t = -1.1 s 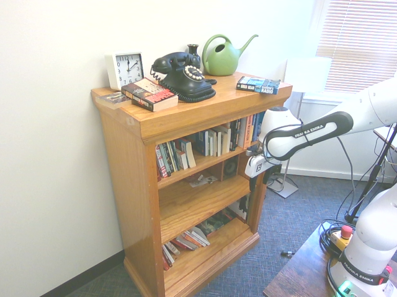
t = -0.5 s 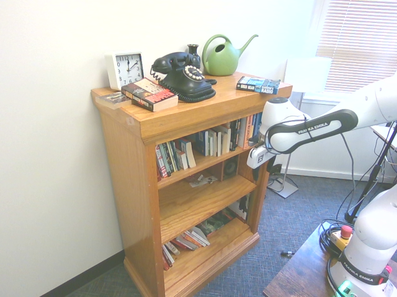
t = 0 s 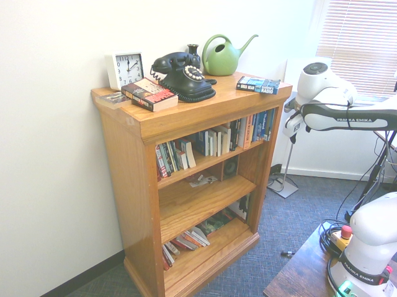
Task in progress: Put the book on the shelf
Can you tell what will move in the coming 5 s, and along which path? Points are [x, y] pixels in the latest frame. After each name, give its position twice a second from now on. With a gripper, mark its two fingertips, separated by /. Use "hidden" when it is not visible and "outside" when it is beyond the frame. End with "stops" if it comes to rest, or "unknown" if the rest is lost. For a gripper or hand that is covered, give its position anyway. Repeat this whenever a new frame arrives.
blue paperback book: [258, 85] [258, 85] [258, 85] [258, 85] [258, 85] [259, 85] [253, 84] [259, 78] [271, 100] [265, 136] [245, 148]
robot gripper: [293, 143]/[308, 132] [288, 115]/[296, 102] [271, 100]/[276, 84] [264, 96]/[268, 79] [263, 94]/[266, 79] [263, 90]/[265, 81] [258, 87]/[260, 80] [265, 82]/[268, 75] [278, 105]/[282, 99] [272, 141]/[277, 134] [251, 152]/[255, 145]

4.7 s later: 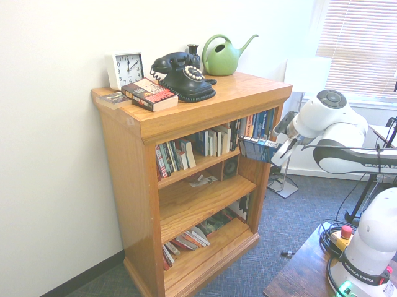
blue paperback book: [259, 150] [236, 147] [216, 148] [204, 151] [199, 150] [196, 149] stops
robot gripper: [265, 153]/[270, 147] [242, 151]/[246, 144] [220, 151]/[224, 145] [207, 155]/[211, 148] [201, 153]/[205, 147] [198, 151]/[202, 145] [199, 153]/[204, 147] [198, 154]/[205, 147] stops

